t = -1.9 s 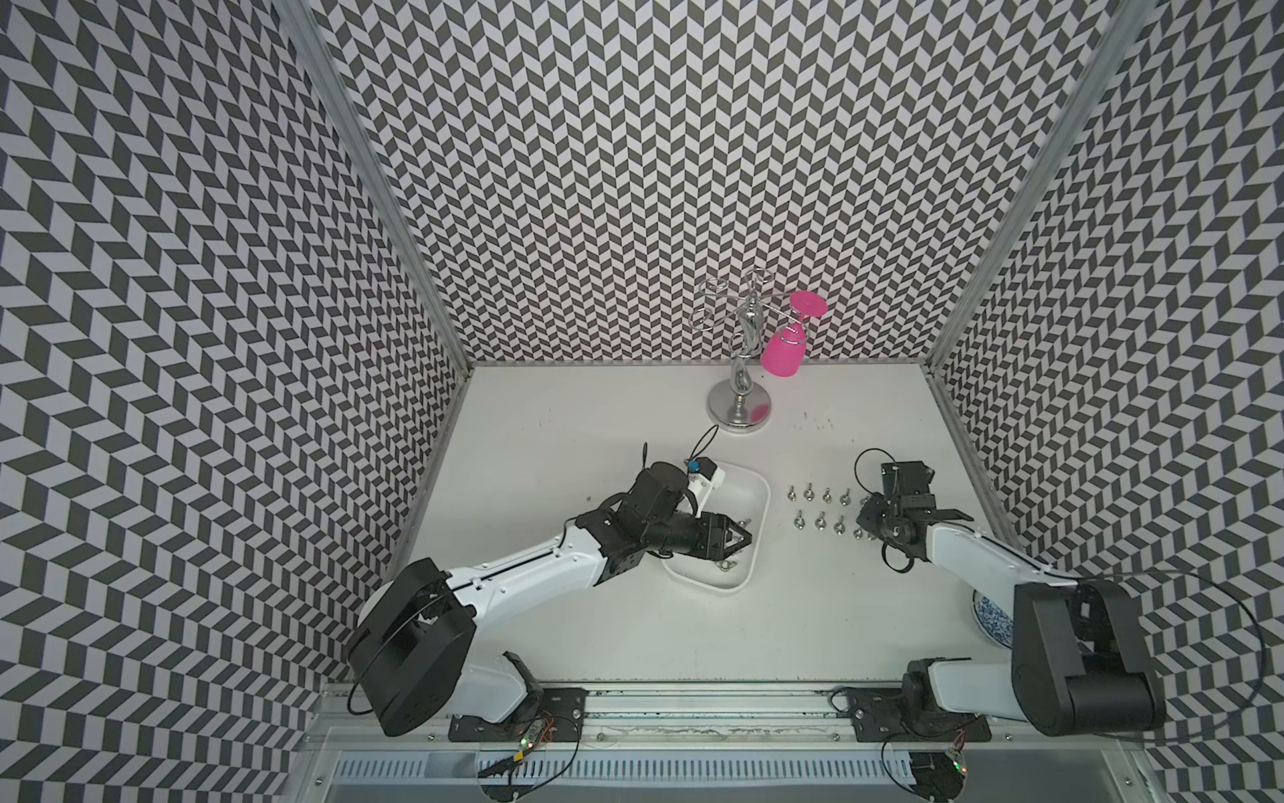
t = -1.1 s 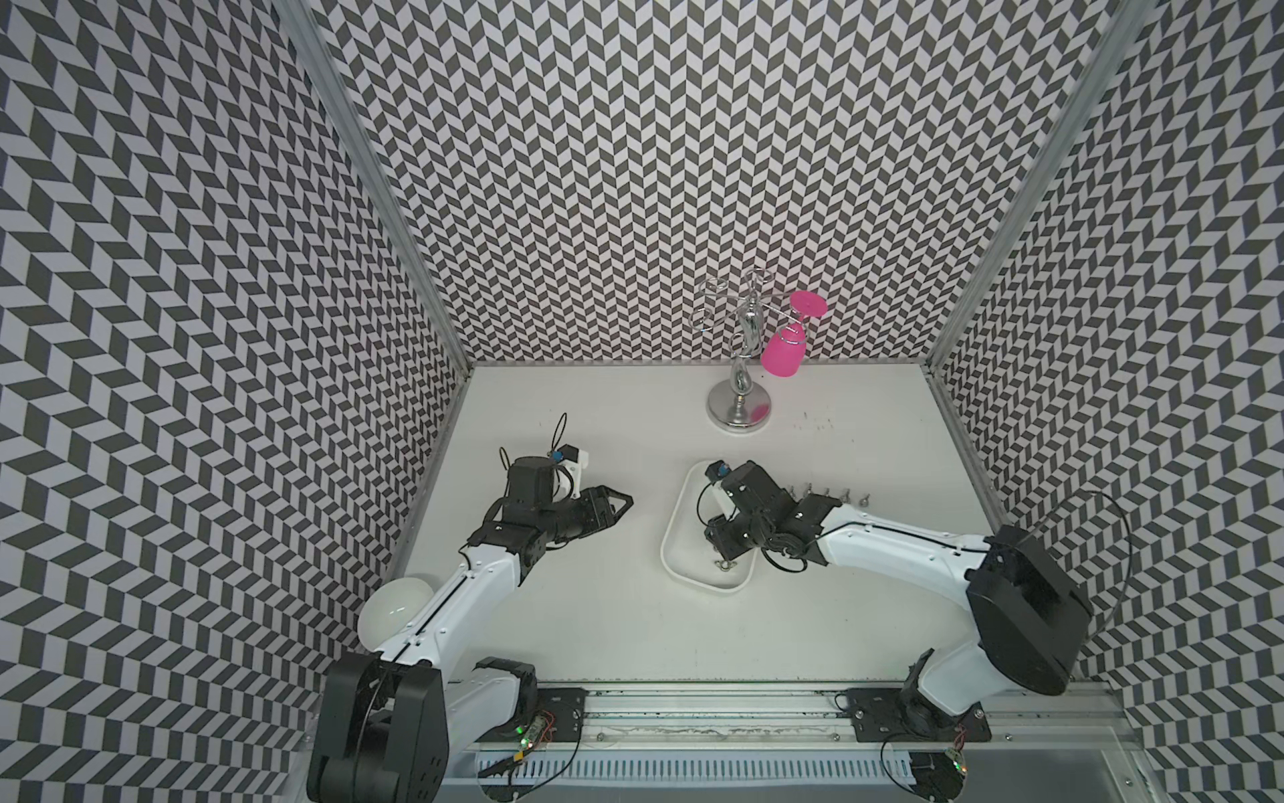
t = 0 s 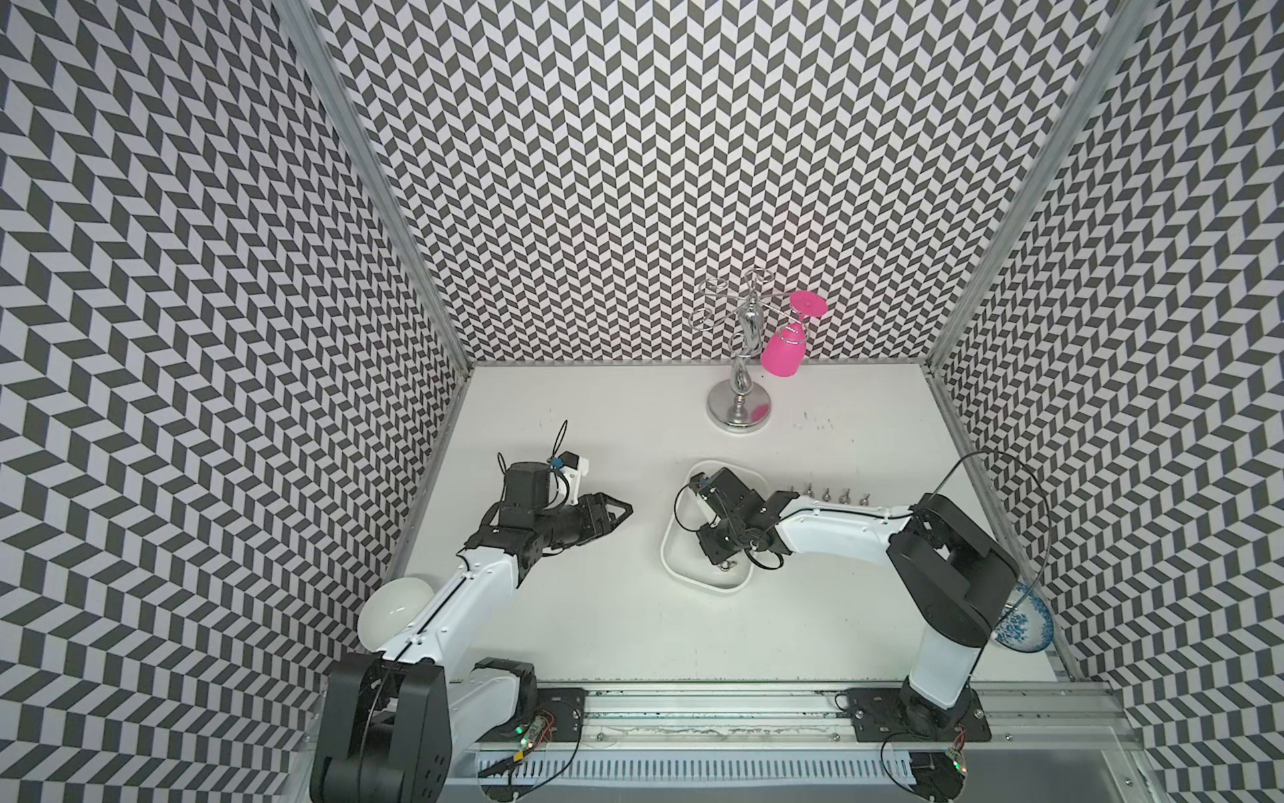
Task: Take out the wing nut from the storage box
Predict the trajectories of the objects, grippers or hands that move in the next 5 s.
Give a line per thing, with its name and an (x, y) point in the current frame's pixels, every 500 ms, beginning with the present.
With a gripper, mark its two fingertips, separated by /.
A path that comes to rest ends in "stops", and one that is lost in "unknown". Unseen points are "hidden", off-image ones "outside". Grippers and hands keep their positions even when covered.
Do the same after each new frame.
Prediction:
robot's left gripper: (614, 517)/(631, 509) (615, 517)/(631, 509) (620, 512)/(635, 506) (710, 541)/(728, 544) (721, 554)/(740, 556) (723, 551)/(742, 554) (715, 546)/(735, 548) (642, 501)/(661, 498) (638, 514)/(657, 511) (638, 514)/(656, 511) (628, 511)/(647, 507)
robot's right gripper: (704, 543)/(711, 539) (706, 537)/(708, 536) (704, 496)/(706, 495) (807, 505)/(810, 505) (815, 546)/(818, 546) (811, 544)/(816, 545) (799, 531)/(812, 533) (725, 529)/(740, 523) (713, 547)/(728, 538) stops

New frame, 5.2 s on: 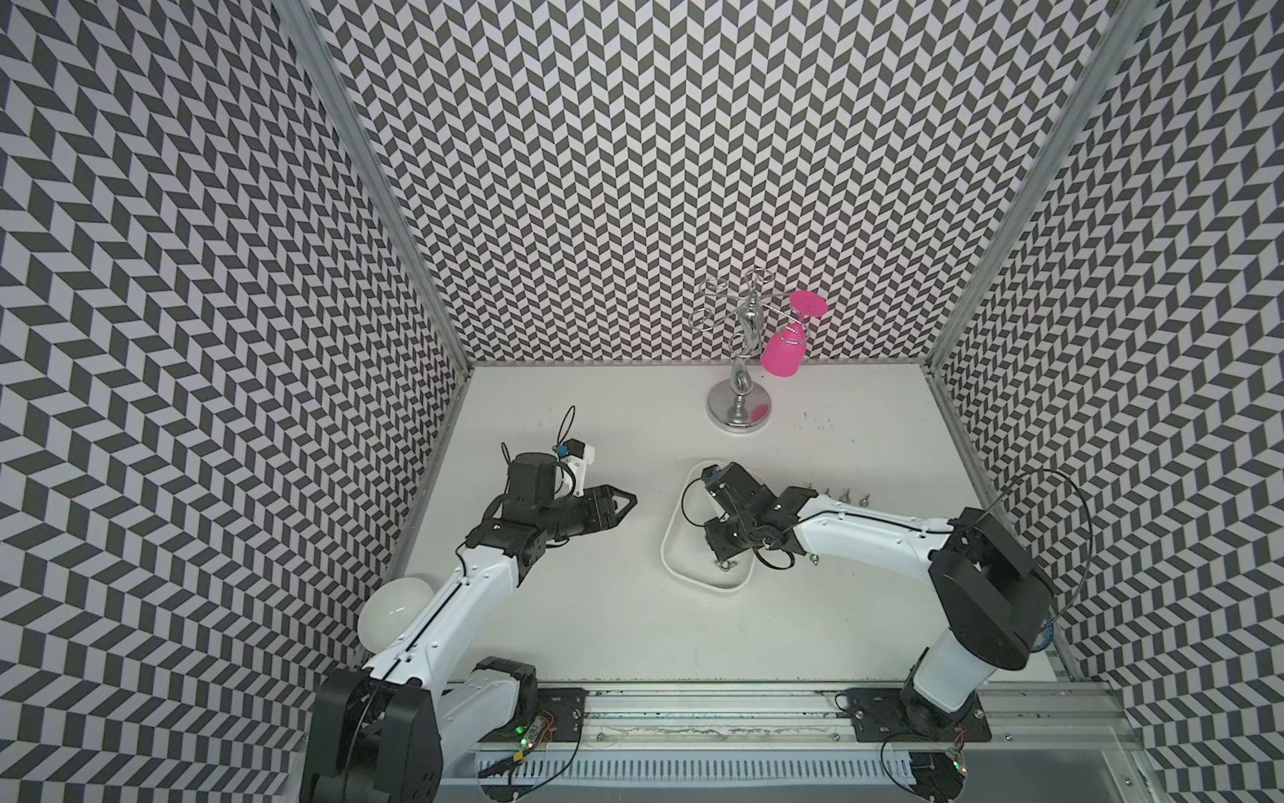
robot's right gripper: (707, 540)/(724, 533) (709, 535)/(726, 528) (710, 536)/(727, 529) (720, 540)/(738, 532) (731, 540)/(749, 531) (737, 538)/(756, 529) (737, 538)/(757, 529) (740, 542)/(759, 530) (721, 551)/(738, 538) stops

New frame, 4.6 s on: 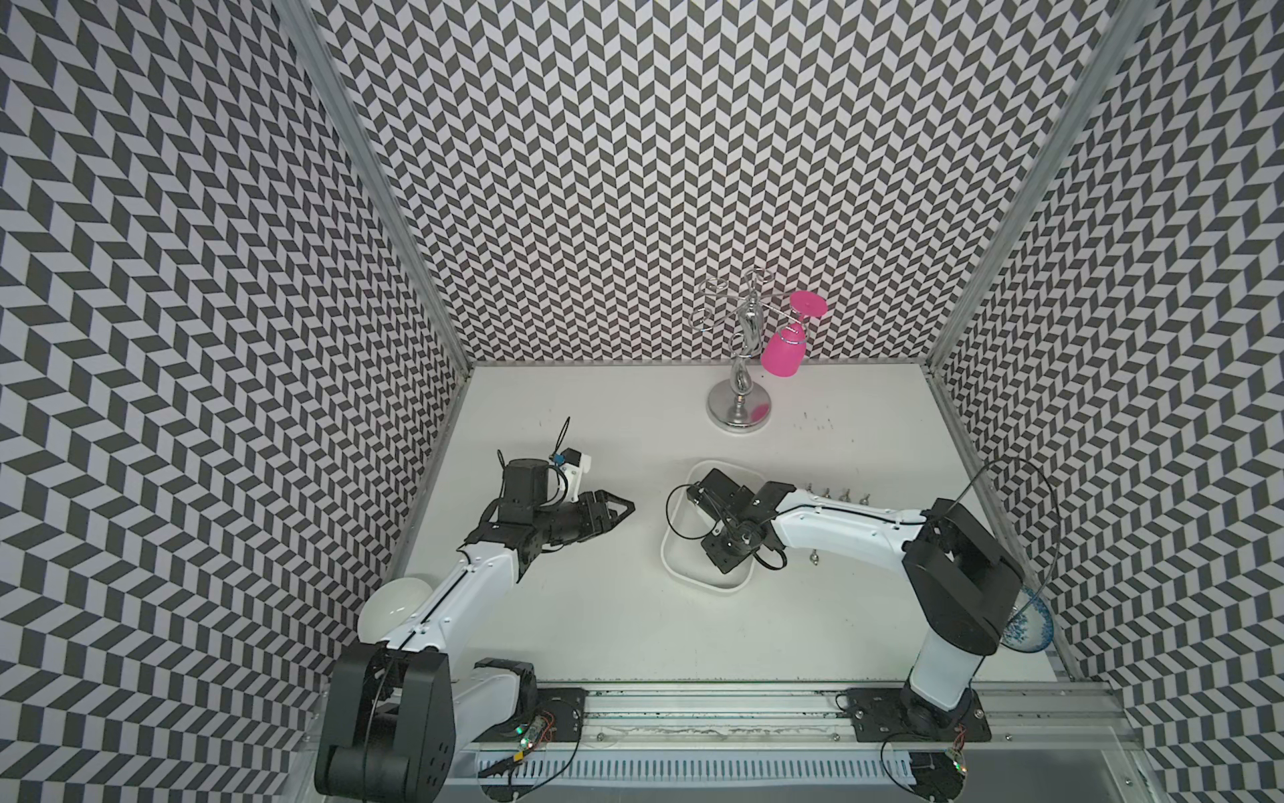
robot's left gripper: (617, 515)/(634, 507) (617, 515)/(634, 507) (617, 515)/(634, 507) (617, 515)/(633, 508) (615, 510)/(632, 503) (657, 512)/(675, 510) (702, 525)/(722, 526) (696, 532)/(716, 531) (696, 531)/(716, 531) (691, 529)/(711, 529) (650, 543)/(668, 537)
robot's right gripper: (714, 557)/(729, 545) (715, 552)/(729, 541) (715, 551)/(725, 543) (721, 547)/(722, 545) (716, 537)/(717, 536) (757, 490)/(759, 490) (807, 525)/(809, 525) (798, 543)/(800, 543) (791, 544)/(796, 544) (777, 517)/(791, 517) (719, 531)/(733, 524)

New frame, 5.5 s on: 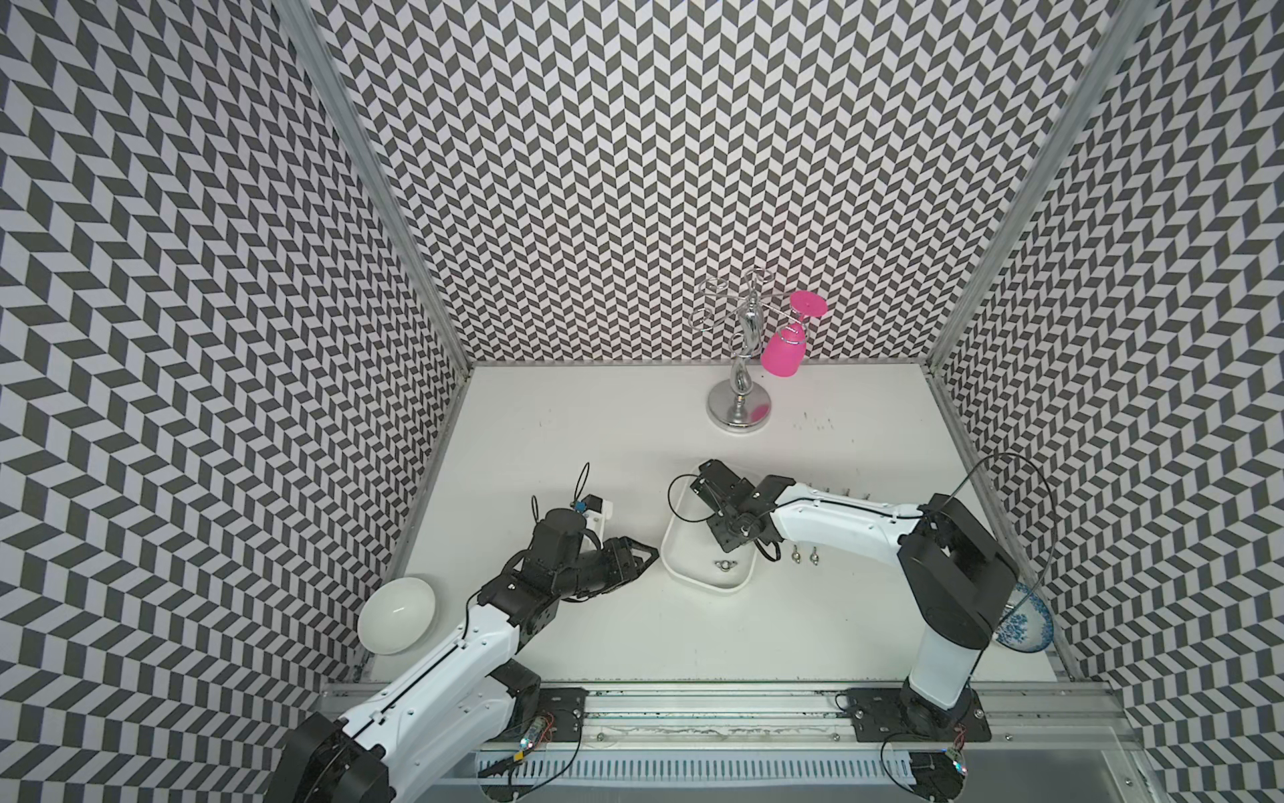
robot's right gripper: (728, 526)/(742, 517) (732, 526)/(746, 517) (734, 529)/(748, 520) (735, 522)/(750, 514) (743, 512)/(757, 504) (741, 509)/(757, 502) (741, 512)/(754, 506) (746, 518)/(762, 511) stops

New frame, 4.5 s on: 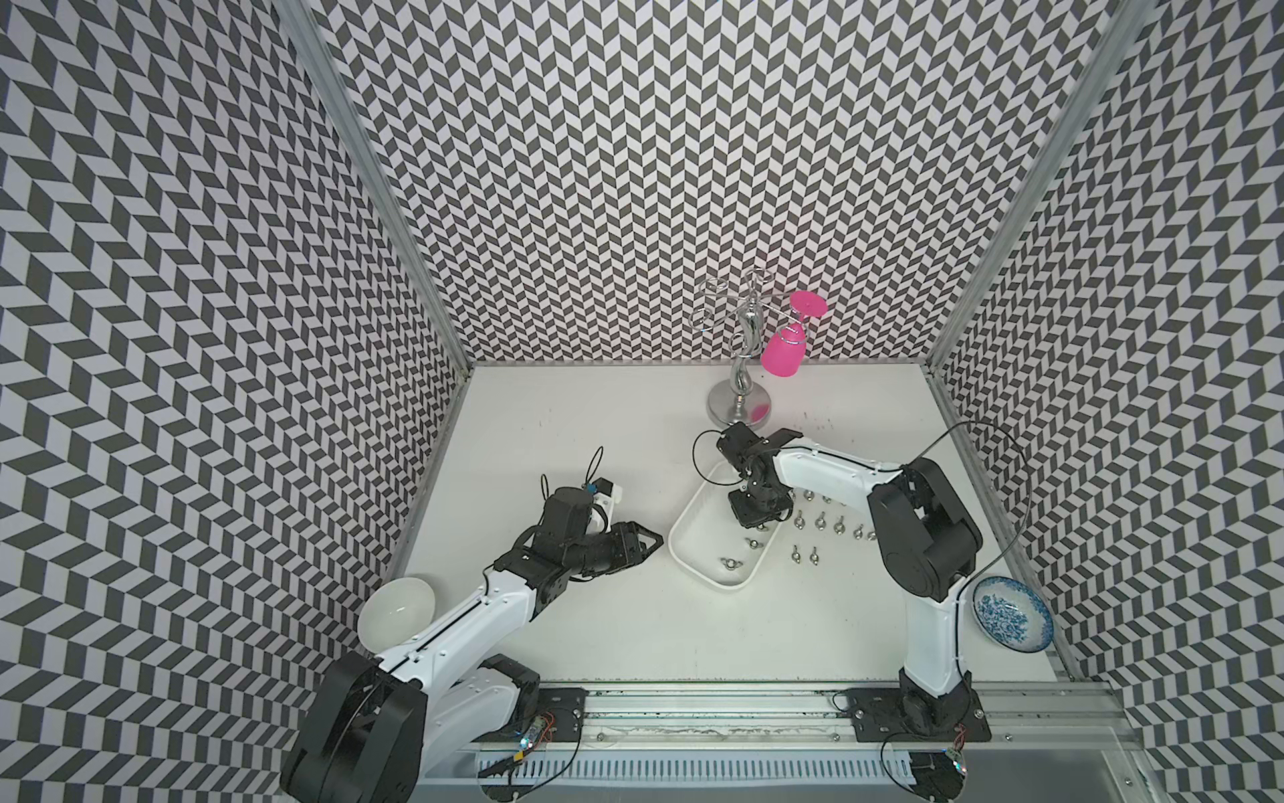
white storage box: (730, 524) (730, 524) (730, 524) (730, 524) (730, 524) (730, 524) (730, 524) (724, 522) (690, 514) (675, 511) (670, 510)
metal wing nut: (762, 526) hidden hidden hidden hidden hidden (833, 556) stops
metal wing nut: (754, 542) (754, 542) (754, 542) (754, 542) (754, 542) (754, 542) (754, 542) (753, 540) (715, 524) (699, 515) hidden
metal wing nut: (730, 562) (730, 562) (730, 562) (730, 562) (730, 562) (730, 562) (730, 562) (730, 562) (705, 551) (695, 543) (692, 540)
robot's left gripper: (645, 547)/(661, 540) (643, 544)/(658, 538) (677, 507)/(694, 506) (744, 530)/(762, 534) (744, 530)/(763, 533) (742, 532)/(761, 535) (718, 517)/(738, 518) (649, 478)/(668, 472) (628, 492)/(646, 485) (621, 495)/(638, 487) (613, 496)/(630, 488)
robot's right gripper: (753, 521)/(759, 519) (754, 514)/(757, 514) (811, 482)/(813, 482) (856, 520)/(858, 520) (837, 548)/(840, 548) (830, 548)/(836, 550) (828, 528)/(837, 530) (785, 528)/(786, 528) (733, 525)/(734, 525) (710, 494)/(715, 493) (680, 508)/(695, 499)

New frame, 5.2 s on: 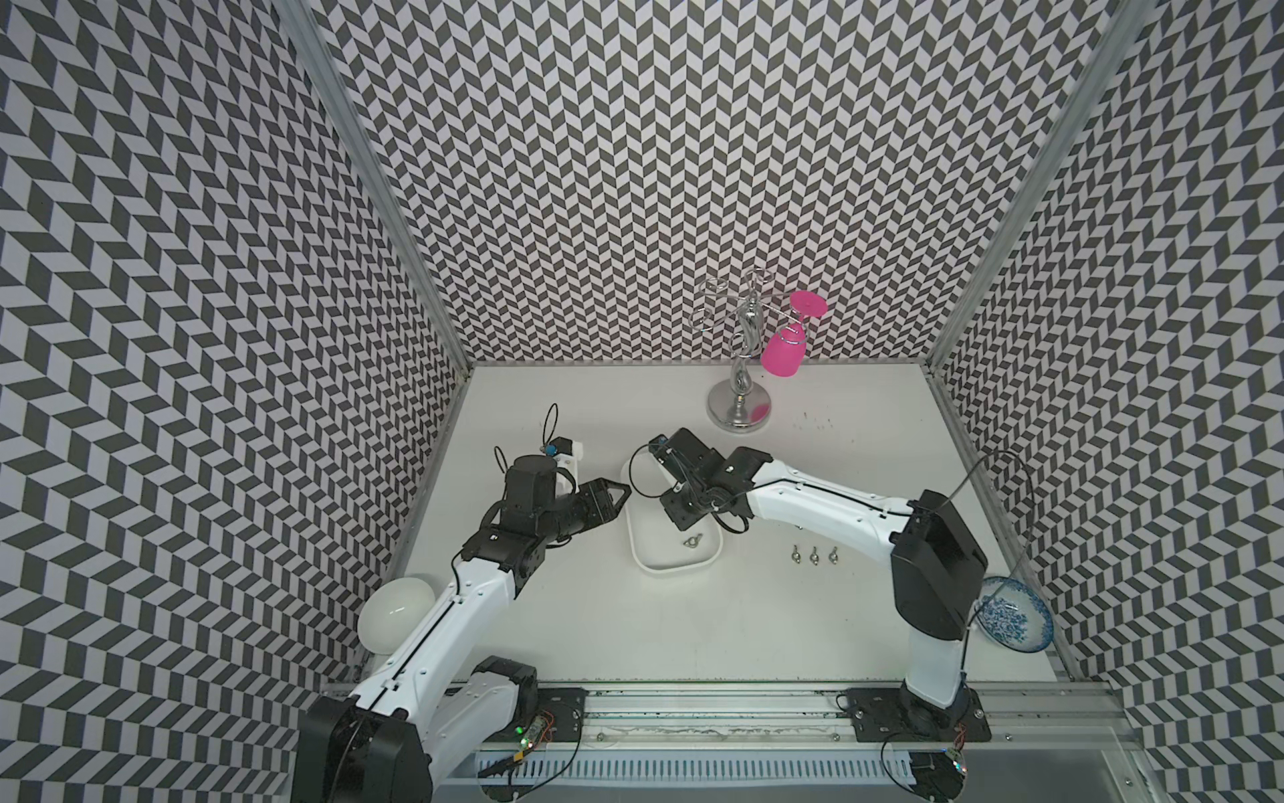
white storage box: (670, 510) (670, 510) (678, 506) (686, 504) (695, 502) stops
metal wing nut: hidden (694, 512) (702, 512) (711, 513) (720, 514) (722, 514) hidden hidden hidden hidden hidden
robot's left gripper: (611, 497)/(629, 490) (614, 554)/(619, 549) (618, 566)/(623, 561) (620, 564)/(626, 559) (624, 563)/(631, 556) (630, 549)/(638, 543) (630, 552)/(639, 546) (631, 548)/(640, 543) (631, 550)/(640, 545) (630, 550)/(639, 545) (632, 535)/(641, 530)
robot's right gripper: (672, 507)/(687, 496) (669, 473)/(670, 472) (696, 481)/(697, 480) (722, 501)/(726, 498) (709, 504)/(724, 494) (706, 511)/(720, 500) (707, 516)/(718, 506) (708, 522)/(719, 511) (718, 517)/(724, 511) (720, 504)/(721, 503) (722, 472)/(723, 471)

